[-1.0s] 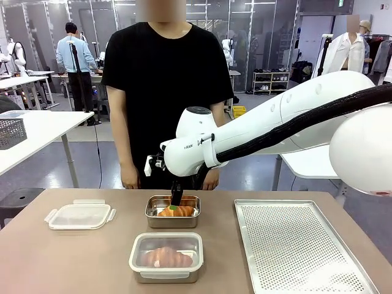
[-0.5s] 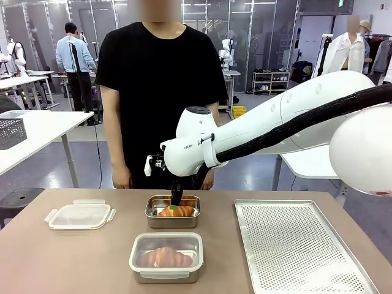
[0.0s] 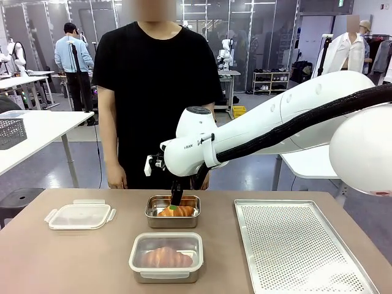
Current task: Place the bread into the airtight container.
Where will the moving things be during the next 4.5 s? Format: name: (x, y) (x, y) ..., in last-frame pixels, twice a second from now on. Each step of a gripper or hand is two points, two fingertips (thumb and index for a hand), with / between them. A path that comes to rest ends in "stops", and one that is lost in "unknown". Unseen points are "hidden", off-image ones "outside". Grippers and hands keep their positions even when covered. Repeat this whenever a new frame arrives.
translucent plastic lid: (80, 216) (96, 205) (111, 195) (139, 186) (169, 182) (171, 193) (173, 204) stops
human hand on the left: (126, 187)/(122, 193) (125, 182)/(121, 187) (125, 177)/(120, 181) (136, 177)/(130, 185) (153, 182)/(145, 196) (165, 198)/(154, 209) (178, 214)/(163, 221) (163, 211)/(162, 223) (150, 202)/(158, 217) (145, 179)/(149, 184)
human hand on the right: (195, 185)/(198, 191) (187, 182)/(190, 189) (180, 179)/(182, 187) (183, 177)/(185, 184) (189, 178)/(193, 184) (177, 193)/(186, 203) (164, 207)/(179, 222) (174, 210)/(180, 221) (195, 204)/(193, 212) (247, 172)/(242, 176)
robot's right gripper: (175, 190)/(172, 207) (210, 167)/(204, 183) (275, 142)/(263, 157) (338, 114)/(323, 127) outside/(382, 54) outside/(386, 53) stops

